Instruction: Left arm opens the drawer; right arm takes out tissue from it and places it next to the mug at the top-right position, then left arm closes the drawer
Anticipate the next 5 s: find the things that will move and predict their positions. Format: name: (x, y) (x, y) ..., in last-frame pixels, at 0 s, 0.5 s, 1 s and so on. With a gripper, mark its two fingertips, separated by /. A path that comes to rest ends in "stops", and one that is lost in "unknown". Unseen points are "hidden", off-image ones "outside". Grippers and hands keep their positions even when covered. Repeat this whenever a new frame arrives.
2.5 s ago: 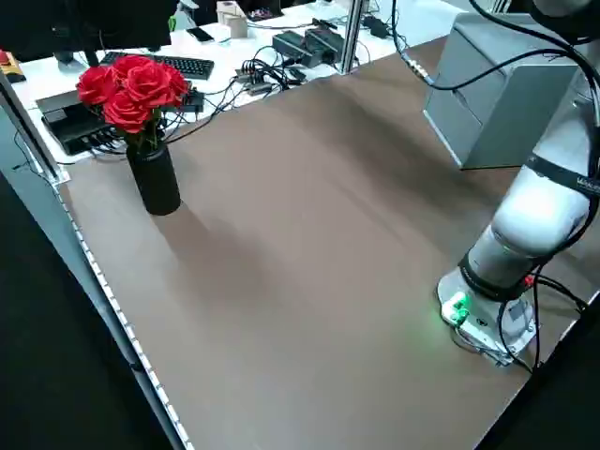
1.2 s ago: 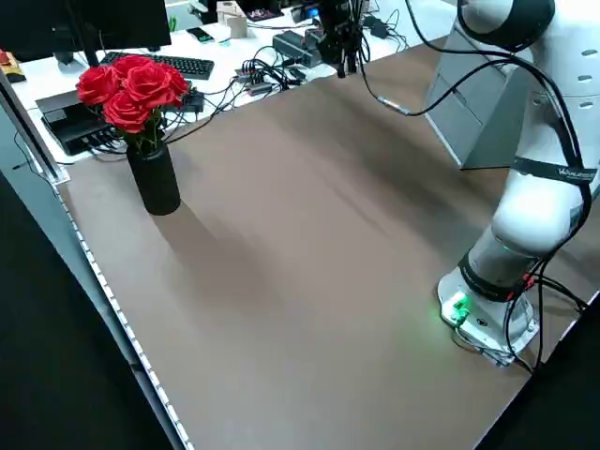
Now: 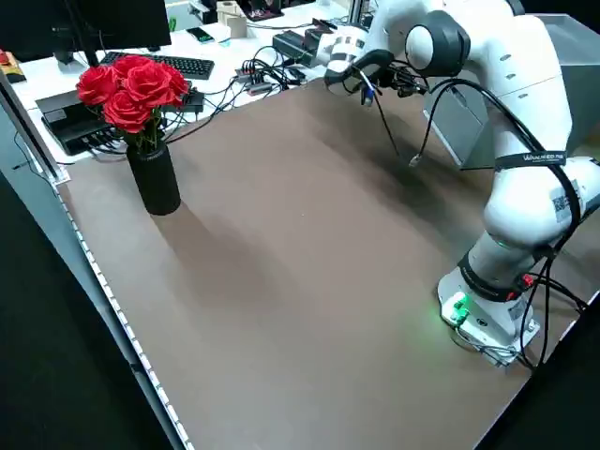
left gripper: (422, 92)/(425, 82) (434, 95)/(437, 84) (446, 97)/(448, 86) (451, 99)/(453, 88) (455, 101)/(458, 89) (460, 102)/(461, 91) (462, 101)/(463, 92) (464, 101)/(465, 93) stops

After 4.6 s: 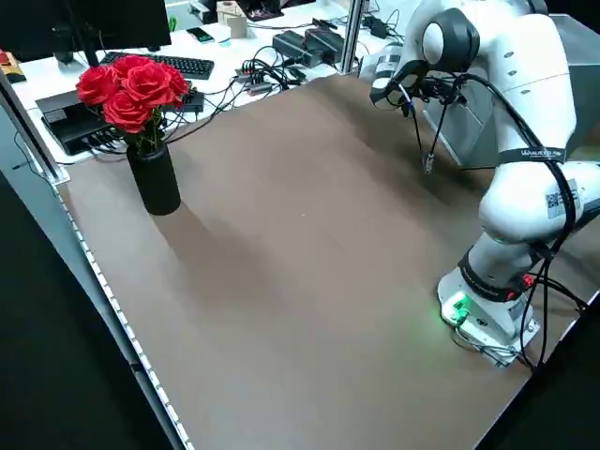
gray drawer with wooden interior: (489, 75) (489, 76) (489, 76) (487, 77) (477, 77) (467, 78) (453, 79) (442, 81) stops
left gripper: (465, 100)/(466, 96) (465, 101)/(466, 97) (466, 102)/(467, 98) (462, 103)/(463, 99) (441, 101)/(442, 97) (420, 98)/(421, 94) (399, 86)/(400, 81) (378, 76)/(381, 71) (358, 74)/(365, 67) (344, 72)/(354, 65) outside

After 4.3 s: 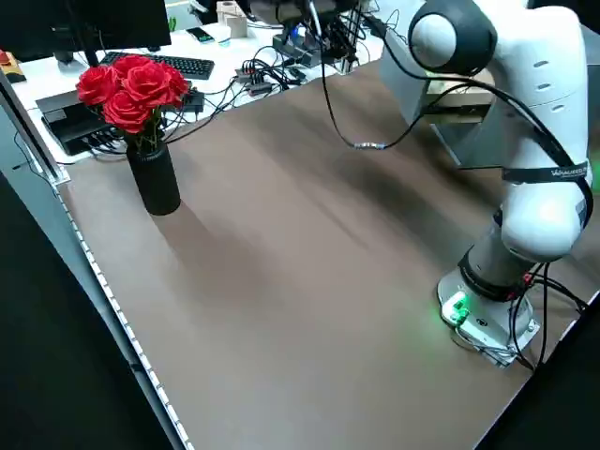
green and white tissue pack: (429, 72) (429, 72) (429, 72) (429, 72) (429, 72) (429, 72) (429, 72) (428, 73) (427, 73) (427, 55) (427, 38)
left gripper: (344, 72)/(354, 65) outside outside outside outside outside outside outside (337, 17)/(364, 11) (335, 25)/(358, 19) (333, 32)/(352, 26)
right gripper: outside outside outside outside outside (422, 50)/(447, 64) (423, 54)/(444, 66) (424, 61)/(439, 70) (425, 68)/(434, 73) (429, 47)/(437, 51) (434, 26)/(441, 30)

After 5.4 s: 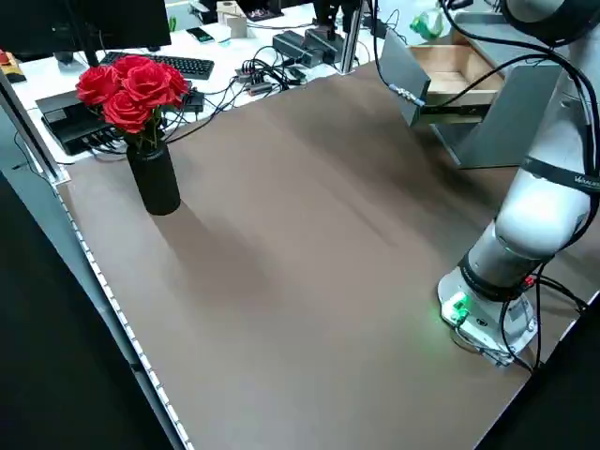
gray drawer with wooden interior: (442, 81) (442, 81) (442, 81) (448, 80) (453, 79) (460, 78) (471, 78) (482, 76) (489, 75) stops
left gripper: (331, 38)/(348, 32) (344, 53)/(354, 48) (356, 67)/(361, 65) (382, 67)/(386, 64) (408, 66)/(412, 63) (430, 64)/(434, 61) (447, 58)/(451, 55) (460, 58)/(464, 55) (469, 58)/(473, 55) (467, 62)/(471, 59) (466, 65)/(470, 62)

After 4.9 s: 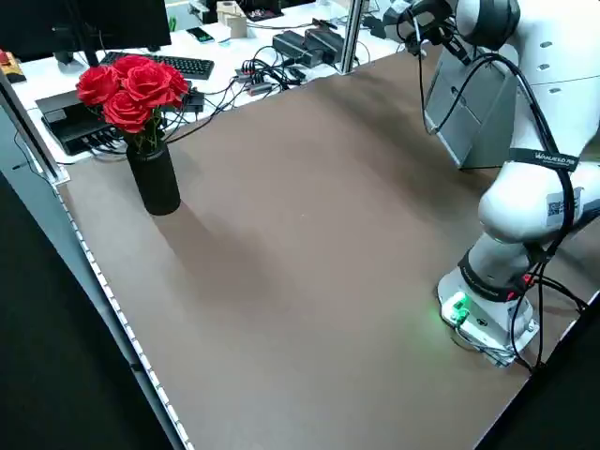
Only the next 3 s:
left gripper: (466, 65)/(470, 62) (466, 66)/(470, 63) (428, 66)/(431, 63) (386, 66)/(390, 64) (351, 49)/(363, 41) (327, 37)/(345, 25) outside

